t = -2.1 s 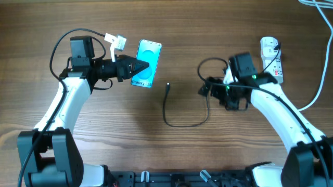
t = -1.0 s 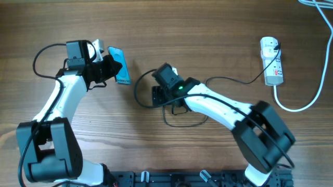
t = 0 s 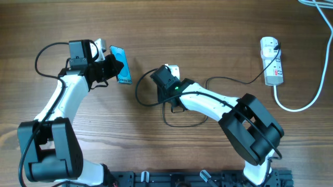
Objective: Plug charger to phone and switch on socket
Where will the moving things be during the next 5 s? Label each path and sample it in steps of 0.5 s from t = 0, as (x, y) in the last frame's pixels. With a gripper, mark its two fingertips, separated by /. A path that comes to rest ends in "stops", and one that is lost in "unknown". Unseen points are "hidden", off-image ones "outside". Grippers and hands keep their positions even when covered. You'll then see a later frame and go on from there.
blue-screen smartphone: (121, 65) (121, 65) (121, 64) (120, 64) (124, 61) (129, 58) (125, 61) (119, 62) stops
black charger cable: (209, 99) (211, 100) (211, 100) (210, 101) (207, 99) (203, 96) (203, 96) (203, 96) (203, 96) (207, 98) (212, 100)
robot's left gripper: (122, 65)/(122, 65) (122, 65)/(122, 65) (122, 65)/(122, 65) (122, 65)/(122, 65) (124, 62)/(124, 62) (132, 57)/(132, 57) (124, 61)/(124, 61) (120, 62)/(121, 62) stops
robot's right gripper: (166, 92)/(169, 92) (164, 96)/(172, 95) (162, 98)/(175, 96) (165, 98)/(170, 98) (163, 91)/(163, 91) (151, 95)/(151, 94) (144, 100)/(163, 94) (149, 92)/(160, 90) (153, 103)/(163, 101) (182, 123)/(200, 120) (159, 98)/(181, 96)

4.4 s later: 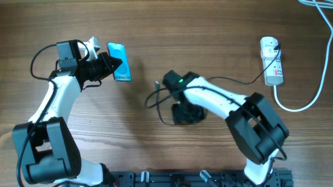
blue-screen smartphone: (119, 62) (119, 62) (119, 62) (119, 62) (119, 62) (119, 62) (119, 63) (119, 62) (120, 61) (131, 59) (132, 58)
black charger cable: (206, 97) (211, 99) (216, 102) (221, 104) (221, 104) (222, 104) (222, 105) (222, 105) (221, 104) (200, 99) (191, 96)
robot's left gripper: (120, 62)/(120, 62) (120, 62)/(121, 62) (120, 62)/(121, 62) (120, 62)/(121, 62) (120, 62)/(121, 62) (120, 62)/(121, 62) (120, 63)/(120, 63) (120, 63)/(120, 63) (122, 61)/(122, 61) (132, 59)/(132, 59) (133, 57)/(133, 57)
robot's right gripper: (179, 123)/(195, 120) (163, 106)/(182, 104) (150, 103)/(173, 97) (184, 116)/(208, 110) (180, 113)/(195, 111) (181, 110)/(190, 110) (185, 111)/(190, 111) (186, 114)/(189, 114) (179, 110)/(179, 110) (145, 106)/(145, 106) (130, 102)/(130, 102)

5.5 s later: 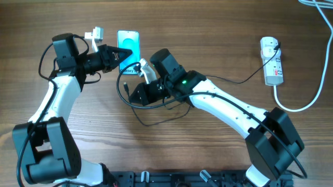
blue-screen smartphone: (129, 52) (129, 53) (129, 52) (129, 52) (129, 52) (129, 52) (129, 52) (129, 52) (129, 52) (125, 53) (119, 56)
black charger cable: (191, 96) (191, 94) (191, 92) (191, 92) (191, 90) (190, 90) (190, 90) (191, 89) stops
robot's left gripper: (130, 52)/(130, 52) (130, 53)/(130, 53) (130, 53)/(130, 53) (130, 52)/(130, 52) (130, 52)/(130, 52) (130, 52)/(130, 52) (130, 52)/(130, 52) (130, 52)/(130, 52) (130, 52)/(130, 52) (127, 53)/(127, 53) (119, 56)/(119, 56)
robot's right gripper: (130, 99)/(130, 99) (131, 95)/(131, 95) (133, 92)/(133, 92) (133, 92)/(133, 92) (131, 90)/(132, 90) (132, 91)/(132, 91) (132, 92)/(132, 91) (133, 92)/(133, 92) (133, 92)/(133, 92) (126, 93)/(140, 92) (148, 100)/(171, 98)

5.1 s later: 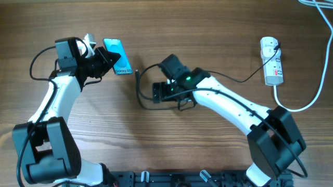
blue-screen smartphone: (118, 57) (118, 57) (118, 57) (118, 57) (117, 57) (117, 57) (117, 57) (117, 57) (119, 58) (126, 50) (134, 41)
black charger cable: (194, 88) (199, 90) (248, 104) (250, 107) (244, 106) (243, 106) (243, 106) (243, 106) (238, 106) (214, 105) (198, 100)
robot's left gripper: (119, 56)/(119, 56) (119, 57)/(119, 57) (119, 57)/(119, 57) (118, 57)/(119, 56) (118, 57)/(119, 56) (118, 57)/(119, 56) (118, 57)/(119, 56) (118, 57)/(119, 56) (121, 57)/(121, 57) (131, 50)/(131, 50) (135, 39)/(135, 39)
robot's right gripper: (156, 95)/(179, 93) (168, 97)/(191, 97) (226, 103)/(251, 106) (203, 92)/(224, 90) (197, 120)/(207, 116) (197, 127)/(206, 123) (199, 123)/(203, 122) (200, 122)/(202, 122) (189, 125)/(190, 125) (147, 105)/(147, 105) (142, 98)/(142, 98)

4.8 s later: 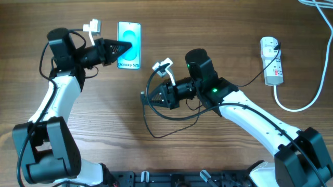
blue-screen smartphone: (129, 45) (140, 36) (145, 36) (150, 36) (153, 36) (150, 37) (147, 36) (149, 36) stops
black charger cable: (201, 104) (195, 96) (198, 92) stops
robot's left gripper: (130, 44)/(130, 44) (141, 36)/(141, 36) (148, 37)/(148, 37) (153, 37)/(153, 37) (155, 37)/(155, 37) (153, 38)/(153, 38) (148, 37)/(148, 37) (152, 37)/(152, 37) stops
robot's right gripper: (143, 102)/(144, 101) (139, 89)/(139, 89) (148, 75)/(148, 75) (147, 79)/(147, 79) (147, 75)/(147, 75) stops

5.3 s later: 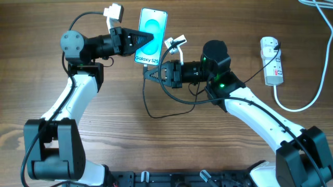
robot's left gripper: (152, 37)/(152, 37) (149, 37)/(149, 37) (149, 36)/(149, 35) (149, 35)/(149, 35) (148, 31)/(148, 31) (148, 33)/(148, 33) (149, 34)/(149, 34) (152, 35)/(152, 35) (152, 36)/(152, 36) (152, 37)/(152, 37) (156, 41)/(156, 41)
robot's right gripper: (146, 75)/(146, 75) (146, 75)/(146, 75) (146, 73)/(146, 73) (146, 71)/(146, 71) (146, 72)/(146, 72) (146, 72)/(146, 72) (146, 72)/(146, 72) (146, 72)/(146, 71) (145, 72)/(146, 72) (147, 72)/(147, 72) (149, 63)/(153, 62)

